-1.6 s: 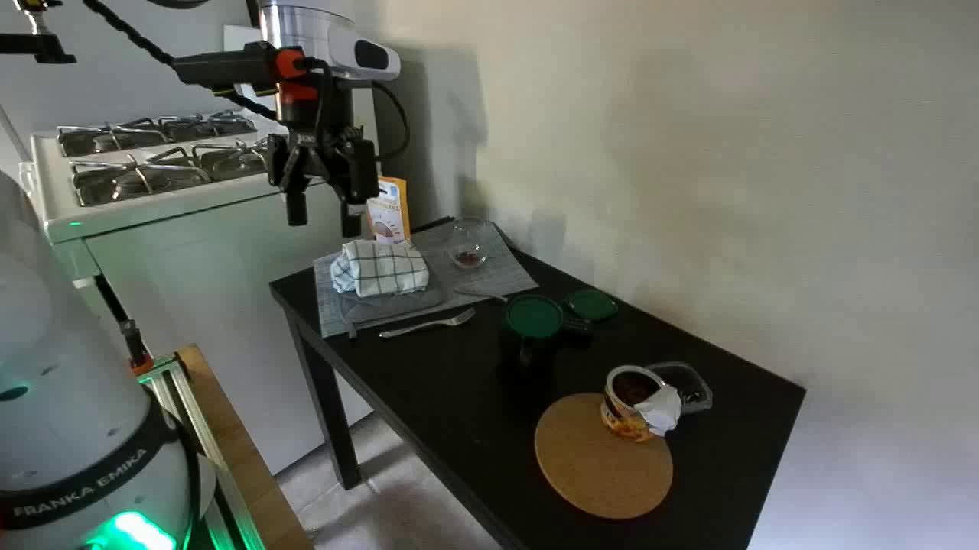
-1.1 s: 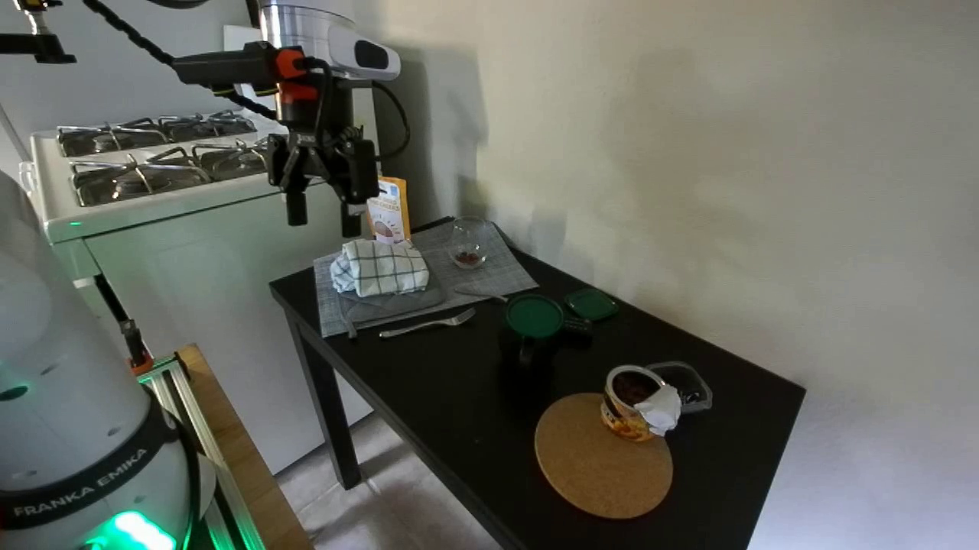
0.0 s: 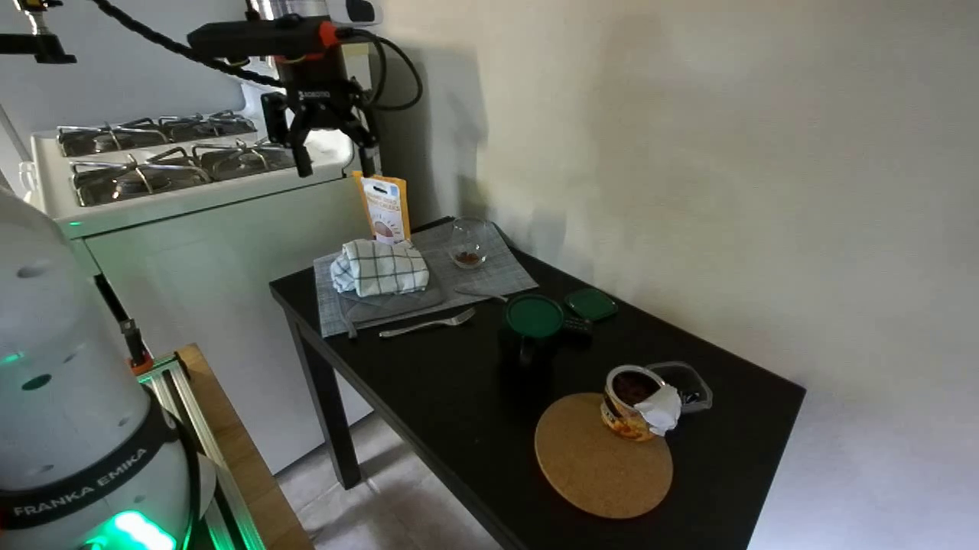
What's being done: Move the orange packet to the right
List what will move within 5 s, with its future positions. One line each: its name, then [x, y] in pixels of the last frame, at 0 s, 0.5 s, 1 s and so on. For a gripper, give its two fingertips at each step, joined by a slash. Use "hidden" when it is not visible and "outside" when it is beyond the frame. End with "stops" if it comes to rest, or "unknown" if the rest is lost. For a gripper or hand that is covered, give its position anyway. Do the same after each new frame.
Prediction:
orange and white packet: [385, 215] [385, 215] [385, 215] [385, 215] [385, 215] [385, 215] [385, 215] [385, 215] [387, 215] [378, 198] [397, 157]
gripper: [370, 177]/[312, 177] [380, 138]/[319, 145] [387, 135]/[330, 142] [392, 122]/[345, 137] [388, 131]/[359, 151] [391, 160]/[369, 176] [396, 174]/[377, 186] [393, 179]/[380, 188] [385, 186]/[384, 187] [379, 174]/[379, 174] [385, 93]/[384, 93]

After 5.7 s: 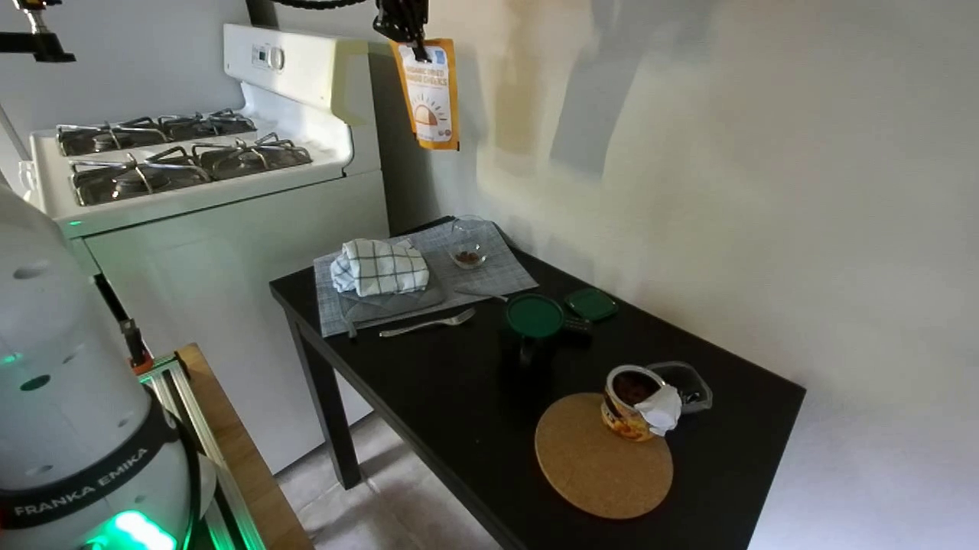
orange and white packet: [428, 95] [487, 98] [519, 121] [534, 173] [534, 177] [534, 206] [544, 230] [548, 243] [557, 250] stops
gripper: [426, 56]/[425, 57] [485, 54]/[484, 55] [517, 76]/[516, 76] [533, 131]/[532, 132] [533, 135]/[532, 136] [533, 169]/[533, 170] [542, 197]/[541, 198] [545, 210]/[545, 211] [552, 210]/[546, 218] [553, 174]/[535, 202] [493, 152]/[471, 184]

